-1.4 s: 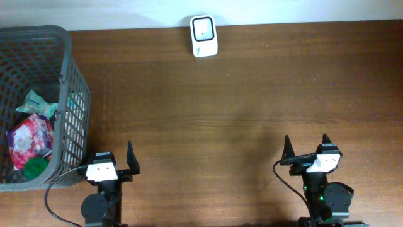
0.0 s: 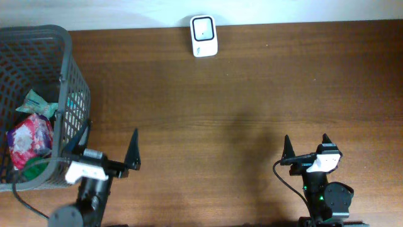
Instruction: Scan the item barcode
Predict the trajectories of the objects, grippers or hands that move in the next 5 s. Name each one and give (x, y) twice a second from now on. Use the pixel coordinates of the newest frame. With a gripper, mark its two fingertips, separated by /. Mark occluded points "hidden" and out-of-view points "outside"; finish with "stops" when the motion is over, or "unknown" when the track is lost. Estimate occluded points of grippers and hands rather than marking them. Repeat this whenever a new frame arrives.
robot's left gripper: (89, 119)/(132, 128) (83, 96)/(127, 104) (79, 75)/(121, 77) (35, 63)/(79, 52) outside/(23, 44) outside outside outside/(7, 71) outside/(4, 68) outside/(25, 88) (28, 142)/(52, 126)

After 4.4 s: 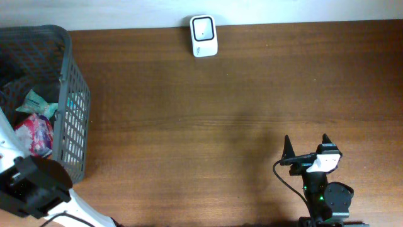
red and purple packet: (30, 140) (30, 140) (21, 120) (33, 68) (98, 26) (162, 50) (155, 83) (166, 115) stops
robot's left gripper: outside/(15, 76) (23, 134)/(47, 117) (38, 139)/(38, 139) outside (119, 11)/(119, 11) (163, 56)/(163, 56) (151, 80)/(151, 80) (147, 91)/(167, 92) (125, 61)/(164, 61) (132, 74)/(169, 77) (144, 83)/(179, 87)

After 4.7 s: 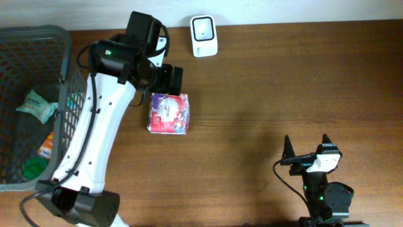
robot's left gripper: (141, 81)/(176, 84) (147, 83)/(181, 88) (167, 94)/(198, 102) (41, 52)/(87, 40) outside/(14, 56) outside/(16, 69) (9, 108)/(36, 90) (12, 94)/(36, 77) (8, 105)/(37, 83) (26, 151)/(51, 128) (23, 162)/(45, 136)

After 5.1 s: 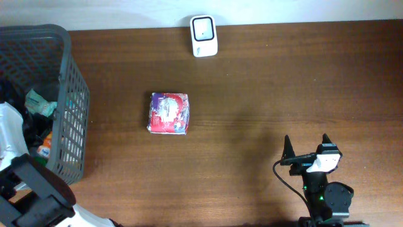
jar with green lid: (35, 168) (36, 166) (37, 162) (39, 158) (16, 119) (96, 52) (183, 52) (215, 93) (217, 108) stops
robot's left gripper: (23, 162)/(45, 137) (19, 167)/(40, 141) (31, 176)/(49, 148) (42, 168)/(55, 147) (20, 151)/(33, 132) (44, 29)/(67, 14) (206, 67)/(227, 68) (204, 93)/(225, 96) (204, 98)/(229, 103) (126, 49)/(164, 41) (17, 66)/(51, 41)

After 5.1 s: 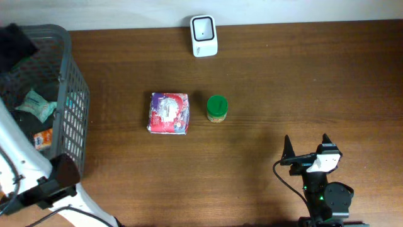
small orange packet: (45, 139) (45, 139) (45, 139) (45, 139) (45, 139) (16, 95) (95, 79) (165, 83) (184, 96) (192, 100) (197, 102)
robot's left gripper: outside/(29, 47) (13, 118)/(38, 92) (29, 131)/(52, 107) (45, 143)/(63, 118) (49, 139)/(53, 133) (17, 98)/(17, 98) (131, 42)/(131, 42) (168, 73)/(168, 73) (190, 95)/(197, 96) (142, 53)/(174, 51) (5, 59)/(43, 36)

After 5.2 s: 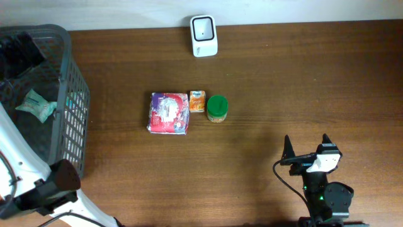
mint green pouch: (38, 106) (38, 106) (38, 106) (37, 107) (47, 108) (102, 111) (156, 115) (199, 117) stops
robot's left gripper: (9, 80)/(42, 56) (12, 92)/(41, 68) (16, 110)/(34, 86) (36, 123)/(47, 106) (23, 96)/(24, 94) (37, 57)/(39, 55) (176, 82)/(179, 81) (175, 99)/(196, 100) (118, 59)/(150, 53) (18, 77)/(57, 52) outside/(21, 75)

